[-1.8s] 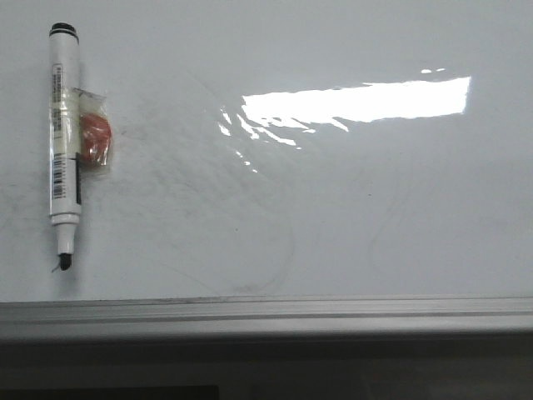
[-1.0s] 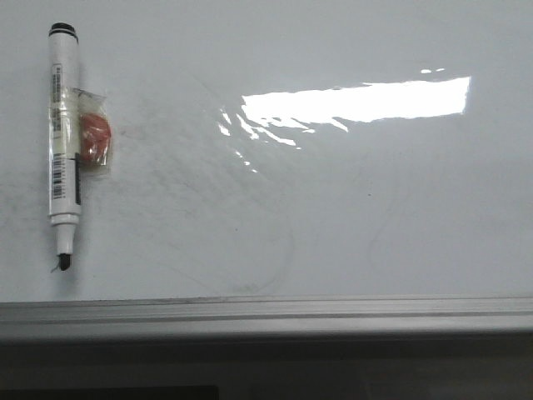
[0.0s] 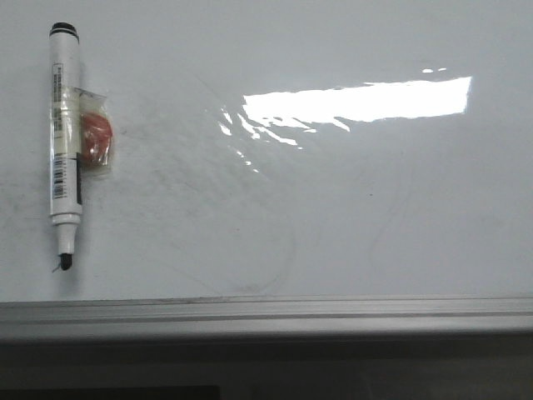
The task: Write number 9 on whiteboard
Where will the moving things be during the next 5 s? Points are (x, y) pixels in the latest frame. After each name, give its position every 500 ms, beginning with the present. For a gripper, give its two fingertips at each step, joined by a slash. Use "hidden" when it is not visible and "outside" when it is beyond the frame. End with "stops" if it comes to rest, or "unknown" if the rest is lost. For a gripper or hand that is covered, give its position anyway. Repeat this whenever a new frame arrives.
white marker with taped red magnet: (66, 145) (66, 145) (66, 145) (66, 145) (66, 145) (66, 145) (73, 144) (98, 144) (149, 136) (160, 132) (161, 132)
left gripper: outside outside outside outside outside (86, 188)/(73, 183) (91, 191)/(79, 184) (108, 201)/(94, 187) (137, 212)/(120, 173) (149, 205)/(132, 158) (150, 203)/(133, 156)
right gripper: outside outside outside outside outside outside outside outside (275, 33)/(335, 42) (183, 105)/(259, 103) (172, 119)/(228, 121)

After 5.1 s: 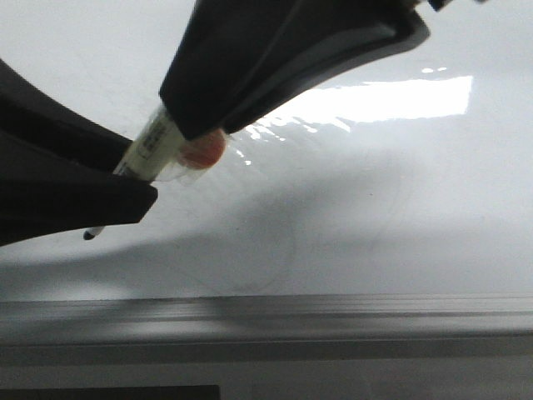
white marker with taped red magnet: (162, 132) (226, 66) (267, 20) (297, 12) (310, 46) (290, 91) (192, 82) (175, 87) (133, 87) (107, 123) (99, 140)
left gripper: (150, 203)/(133, 156) (55, 124)/(44, 71) (13, 53)/(5, 16) (13, 27)/(3, 4) (30, 39)/(15, 10) (73, 81)/(53, 37) (181, 168)/(158, 119) (180, 172)/(148, 127) (150, 167)/(122, 145) (133, 184)/(71, 111) (137, 191)/(48, 92)
right gripper: (175, 118)/(225, 122) (251, 42)/(293, 53) outside outside outside (309, 50)/(353, 65) (207, 33)/(261, 55) (192, 30)/(248, 53) (151, 17)/(268, 52) (147, 21)/(277, 55) (148, 22)/(279, 56)

